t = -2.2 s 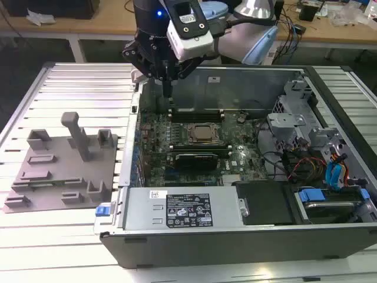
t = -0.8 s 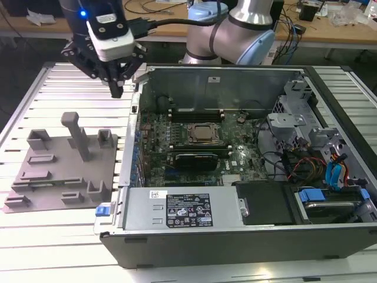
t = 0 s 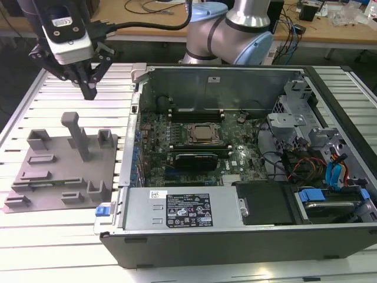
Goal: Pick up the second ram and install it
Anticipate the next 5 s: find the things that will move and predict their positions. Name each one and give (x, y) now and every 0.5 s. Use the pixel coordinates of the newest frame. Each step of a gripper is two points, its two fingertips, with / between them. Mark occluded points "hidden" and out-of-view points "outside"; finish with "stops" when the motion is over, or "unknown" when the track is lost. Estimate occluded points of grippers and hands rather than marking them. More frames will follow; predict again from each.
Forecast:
black robot gripper: (88, 99)/(92, 99) (74, 101)/(78, 101) (60, 103)/(64, 103) (46, 106)/(51, 105) (30, 108)/(35, 107) (16, 113)/(20, 112) (10, 121)/(13, 119) (10, 124)/(13, 123) stops

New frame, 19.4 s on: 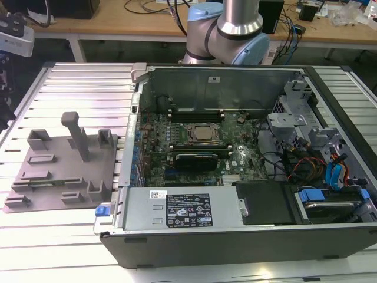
black robot gripper: (5, 128)/(14, 119) (6, 130)/(15, 120) (8, 132)/(17, 121) (9, 135)/(18, 123) (11, 137)/(20, 124) (12, 139)/(21, 126) (14, 140)/(22, 128) (15, 142)/(24, 130) (16, 144)/(25, 131) (17, 145)/(26, 132) (18, 147)/(27, 134)

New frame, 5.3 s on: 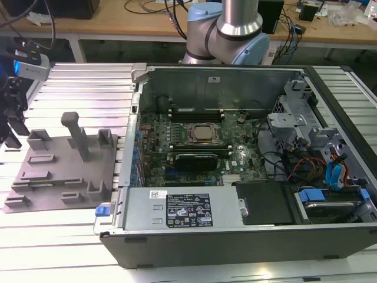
black robot gripper: (19, 147)/(28, 134) (20, 150)/(29, 136) (22, 151)/(30, 138) (24, 153)/(32, 140) (27, 158)/(35, 145) (31, 162)/(39, 150) (35, 167)/(42, 154) (39, 172)/(45, 159) (41, 174)/(47, 163) (44, 180)/(50, 168) (47, 184)/(52, 172)

